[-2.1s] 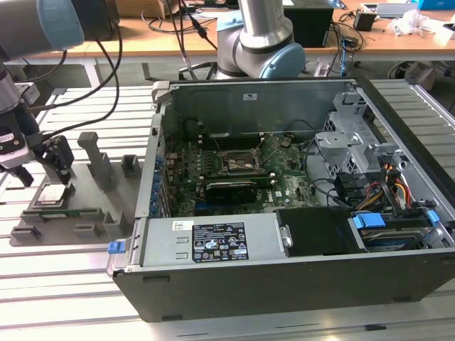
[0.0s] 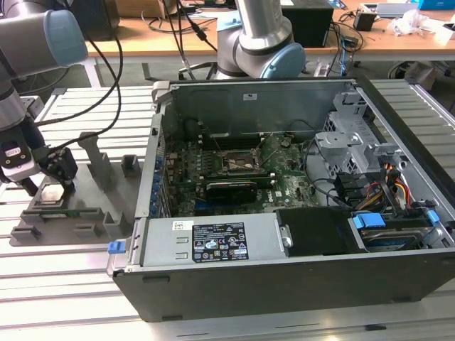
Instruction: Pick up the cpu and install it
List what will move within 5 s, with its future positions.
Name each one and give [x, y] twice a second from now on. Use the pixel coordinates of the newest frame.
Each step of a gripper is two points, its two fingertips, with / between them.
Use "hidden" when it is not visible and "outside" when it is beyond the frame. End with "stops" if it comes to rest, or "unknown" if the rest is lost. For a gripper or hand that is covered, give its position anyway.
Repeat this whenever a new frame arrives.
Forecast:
silver square CPU: [52, 193] [52, 193] [52, 193] [52, 193] [52, 193] [52, 193] [52, 193] [51, 191] [49, 189] [47, 186] [45, 184]
gripper: [69, 197]/[35, 199] [69, 198]/[35, 200] [70, 199]/[36, 201] [70, 199]/[36, 202] [68, 200]/[38, 202] [65, 201]/[43, 203] [64, 200]/[42, 202] [64, 199]/[41, 201] [62, 196]/[39, 198] [60, 193]/[37, 195] [58, 191]/[35, 193]

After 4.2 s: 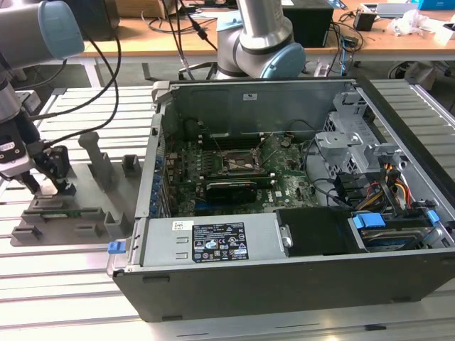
silver square CPU: [48, 188] [46, 185] [44, 183] [42, 181] [41, 179] [40, 178] [38, 175] [36, 172] [31, 167] [27, 161] [23, 154]
gripper: [61, 195]/[38, 197] [59, 192]/[36, 194] [58, 190]/[34, 192] [56, 188]/[33, 190] [55, 186]/[31, 188] [54, 185]/[30, 187] [53, 183]/[29, 185] [50, 178]/[25, 180] [46, 173]/[21, 175] [42, 167]/[16, 169] [39, 162]/[12, 164]

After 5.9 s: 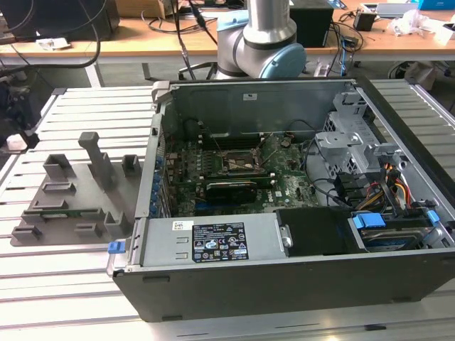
silver square CPU: [16, 143] [11, 136] [6, 129] [2, 123] [0, 118] hidden hidden hidden hidden hidden hidden
gripper: [32, 152]/[5, 154] [28, 146]/[0, 148] [23, 139]/outside [18, 131]/outside [12, 123]/outside [7, 115]/outside [5, 111]/outside [6, 110]/outside [8, 108]/outside [17, 108]/outside [33, 107]/[3, 109]

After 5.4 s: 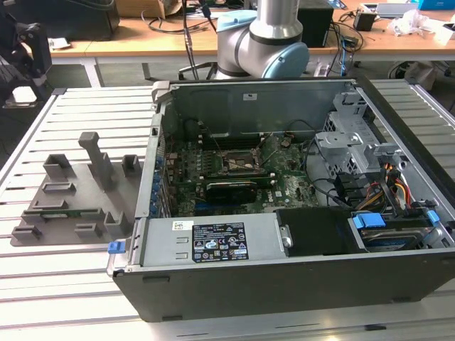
silver square CPU: [24, 96] [37, 95] [46, 95] [56, 95] [65, 94] [74, 94] [85, 93] [97, 93] [107, 93] [121, 92] [137, 91]
gripper: [41, 107]/[11, 108] [55, 106]/[25, 108] [64, 106]/[33, 108] [74, 105]/[44, 107] [83, 105]/[53, 107] [92, 105]/[62, 106] [105, 104]/[75, 106] [115, 104]/[86, 105] [126, 103]/[97, 105] [137, 103]/[107, 104] [152, 102]/[122, 104]

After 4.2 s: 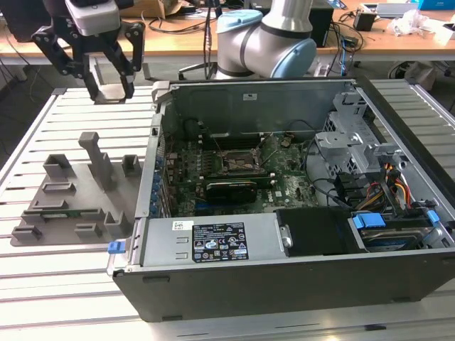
silver square CPU: [112, 92] [128, 92] [143, 91] [159, 90] [174, 90] [188, 90] [202, 89] [216, 89] [229, 89] [241, 89] [253, 88]
gripper: [131, 103]/[101, 105] [142, 102]/[112, 104] [161, 102]/[132, 103] [177, 101]/[148, 103] [193, 100]/[164, 102] [207, 100]/[178, 101] [218, 99]/[190, 101] [231, 99]/[202, 100] [243, 98]/[214, 100] [258, 97]/[230, 99] [270, 97]/[242, 98]

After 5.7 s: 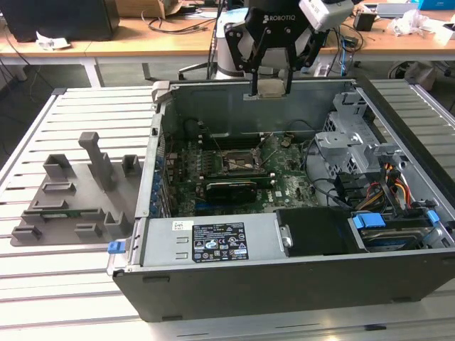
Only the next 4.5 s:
silver square CPU: [271, 88] [270, 89] [270, 91] [269, 93] [267, 94] [265, 94] [262, 97] [259, 100] [256, 102] [255, 104]
gripper: [284, 96]/[256, 98] [284, 97]/[256, 98] [283, 100]/[255, 102] [281, 103]/[253, 104] [279, 102]/[252, 103] [277, 102]/[251, 103] [276, 103]/[251, 105] [269, 107]/[244, 107] [267, 109]/[243, 110] [265, 114]/[241, 115]

